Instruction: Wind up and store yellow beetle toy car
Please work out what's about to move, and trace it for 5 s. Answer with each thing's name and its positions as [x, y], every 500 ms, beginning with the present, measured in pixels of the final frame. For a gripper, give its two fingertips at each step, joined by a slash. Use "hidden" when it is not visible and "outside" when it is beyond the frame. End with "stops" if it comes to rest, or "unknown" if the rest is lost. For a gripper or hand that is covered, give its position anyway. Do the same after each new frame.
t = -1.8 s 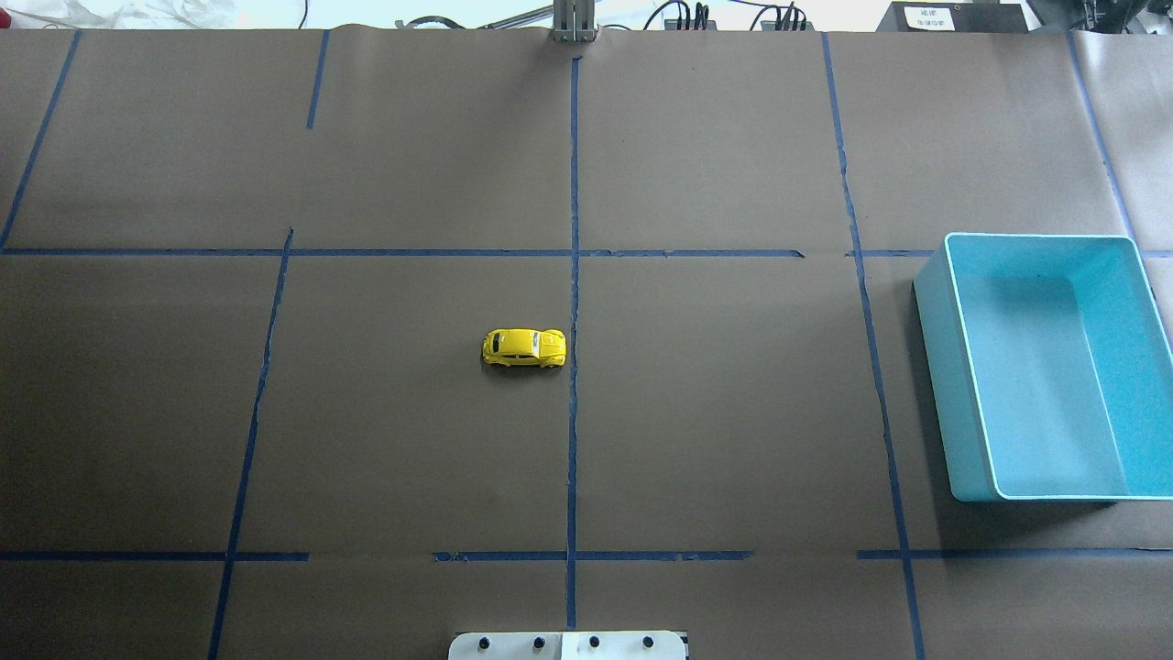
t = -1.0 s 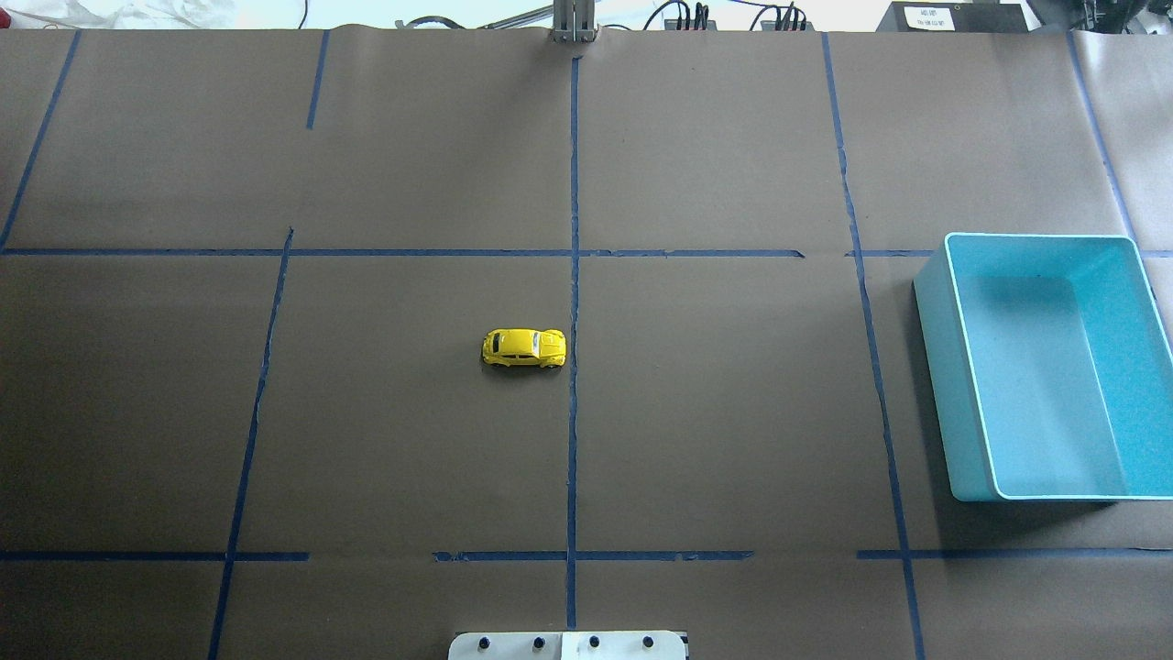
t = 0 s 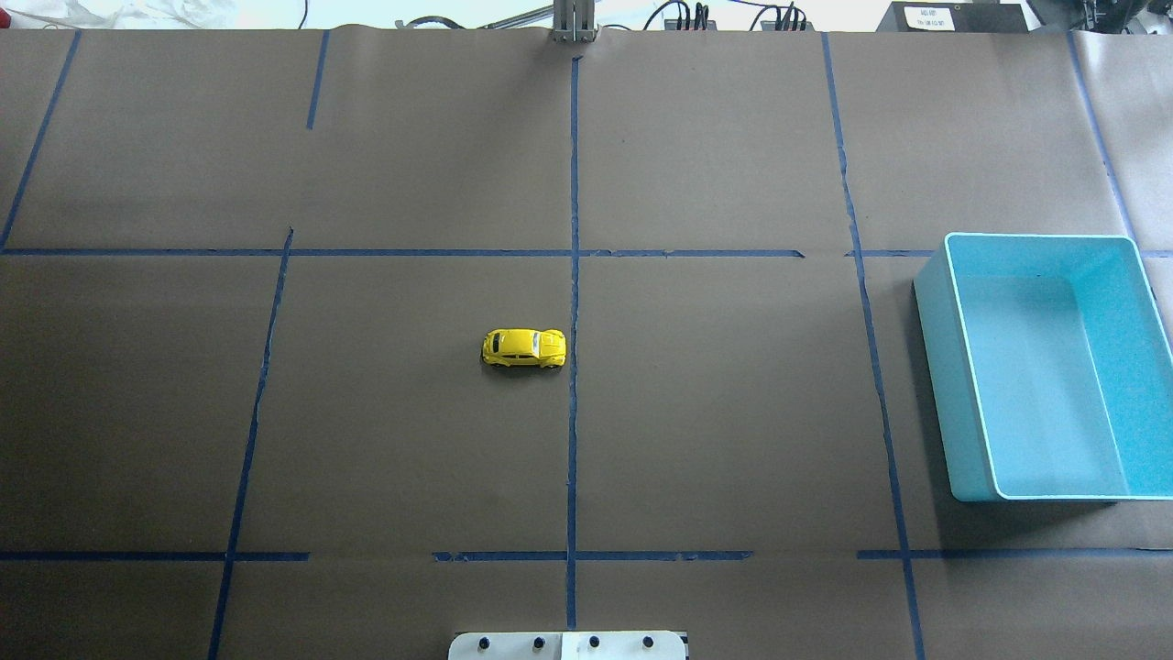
robot's left gripper: outside outside outside outside [97, 175]/[140, 226] [304, 220]/[329, 283] [425, 246]/[424, 317] [495, 284]/[487, 353] [534, 302]/[527, 366] [534, 312]/[528, 372] [532, 314]/[525, 372]

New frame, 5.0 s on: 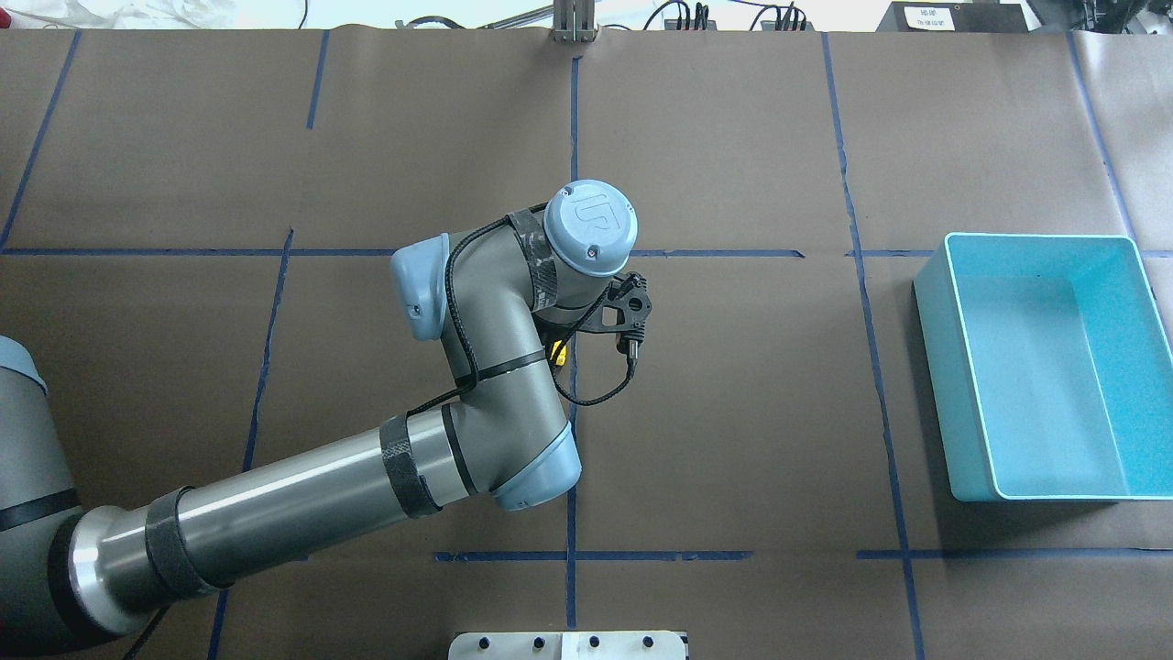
yellow beetle toy car: [524, 348] [524, 348] [524, 348] [533, 354] [542, 359] [551, 365] [581, 371] [589, 378] [581, 386] [552, 394] [524, 396]
robot's left gripper: [532, 314]/[525, 372] [533, 320]/[527, 374] [535, 325]/[529, 373] [535, 325]/[530, 370] [539, 337]/[535, 368] [560, 342]/[555, 373] [591, 351]/[586, 382] [600, 356]/[597, 388] [591, 369]/[588, 400] [564, 375]/[560, 406] [535, 379]/[532, 411]

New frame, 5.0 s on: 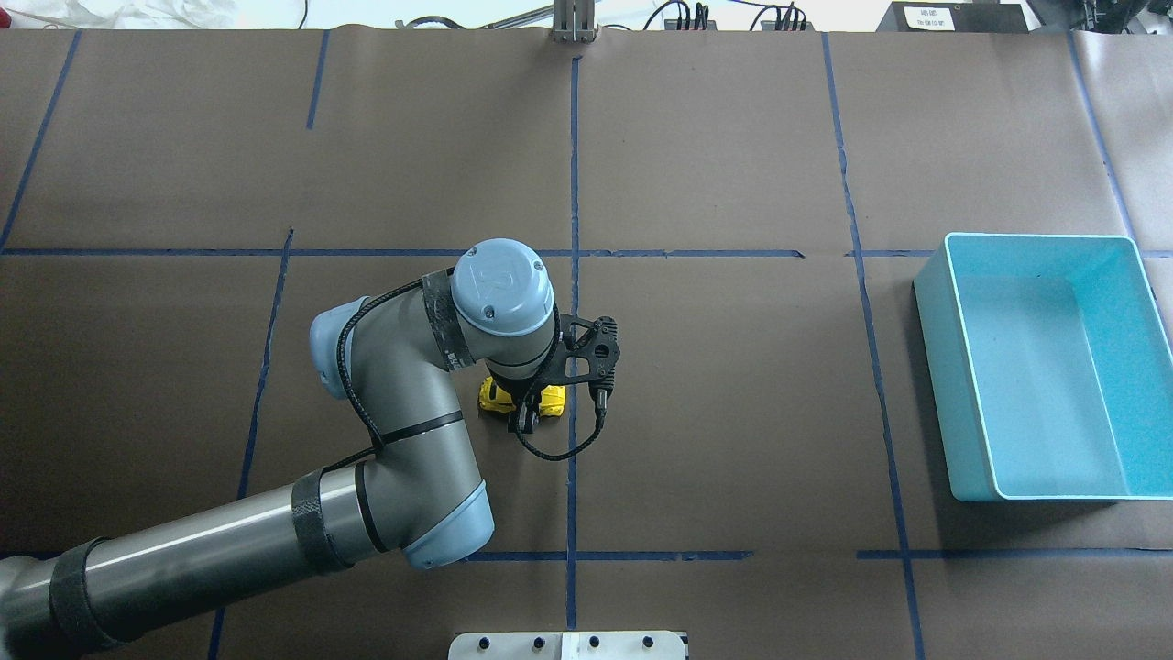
yellow beetle toy car: [522, 396] [543, 398] [606, 401] [759, 403] [879, 405] [896, 405] stops
robot's left gripper: [535, 379]/[531, 411] [529, 378]/[525, 414] [516, 354]/[508, 419] [500, 344]/[493, 411] [423, 284]/[421, 353] [206, 200]/[223, 271] outside outside outside outside outside
robot's right gripper: outside outside outside outside outside outside outside [1087, 209]/[1155, 186] [910, 287]/[958, 234] [824, 397]/[842, 323] [840, 431]/[833, 359]

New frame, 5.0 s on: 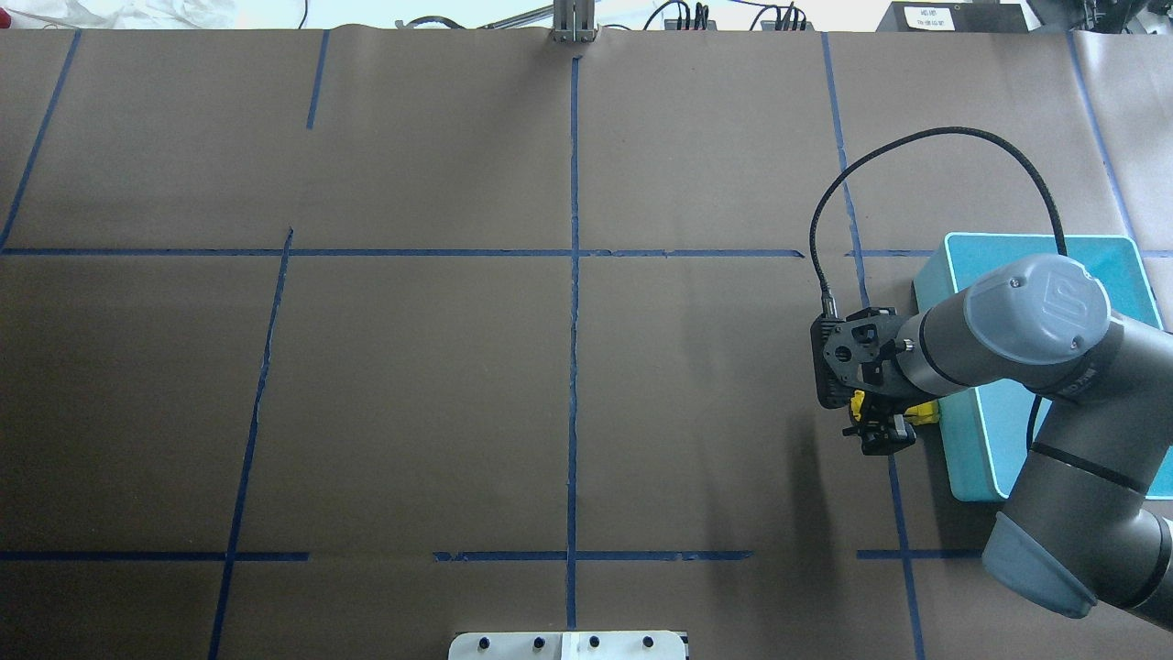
yellow beetle toy car: [896, 405] [896, 405] [896, 405] [896, 405] [896, 405] [896, 405] [896, 405] [893, 409] [870, 369] [912, 318] [1056, 309]
robot's right gripper: [842, 432]/[834, 360] [871, 455]/[855, 384] [878, 452]/[860, 382] [888, 441]/[868, 373] [893, 430]/[874, 363] [889, 436]/[870, 371] [894, 443]/[875, 378] [881, 425]/[872, 395] [866, 404]/[859, 376] [885, 321]/[879, 291] [1046, 320]/[1037, 290]

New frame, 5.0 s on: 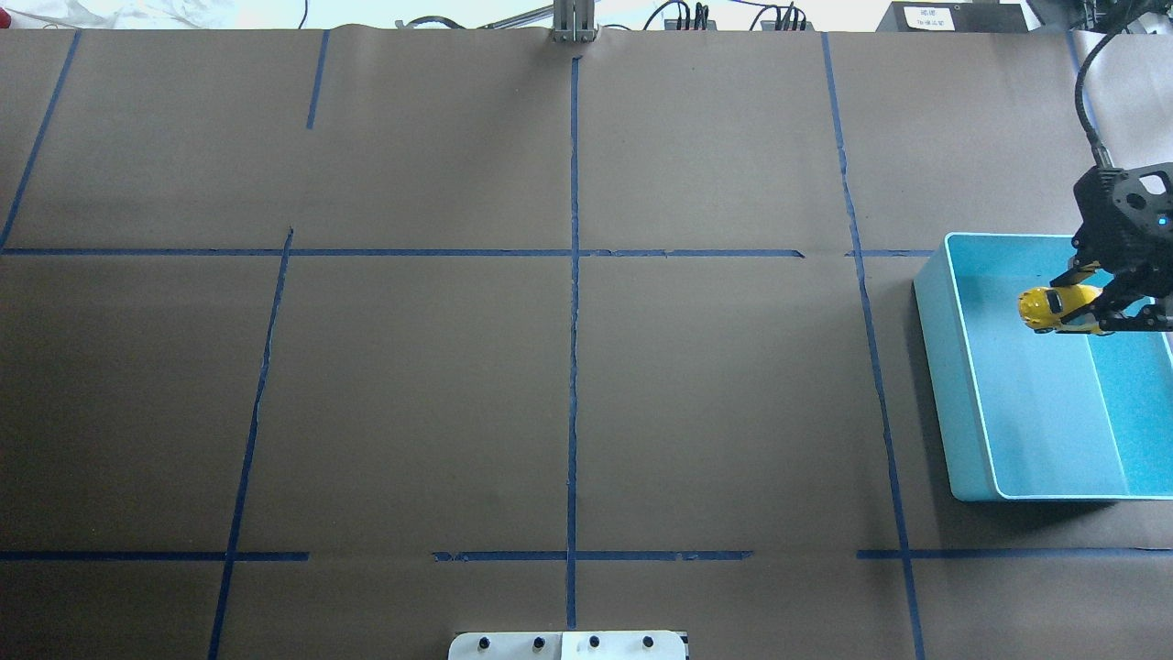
yellow beetle toy car: [1065, 308] [1070, 339] [1047, 363] [1026, 375] [1014, 384] stops
robot's right gripper: [1052, 322]/[1043, 292] [1067, 354]/[1056, 325] [1039, 377]/[1029, 350] [1015, 390]/[1007, 365] [1002, 399]/[994, 373] [1005, 414]/[988, 360] [1019, 392]/[1002, 325] [1144, 307]/[1145, 238] outside outside outside

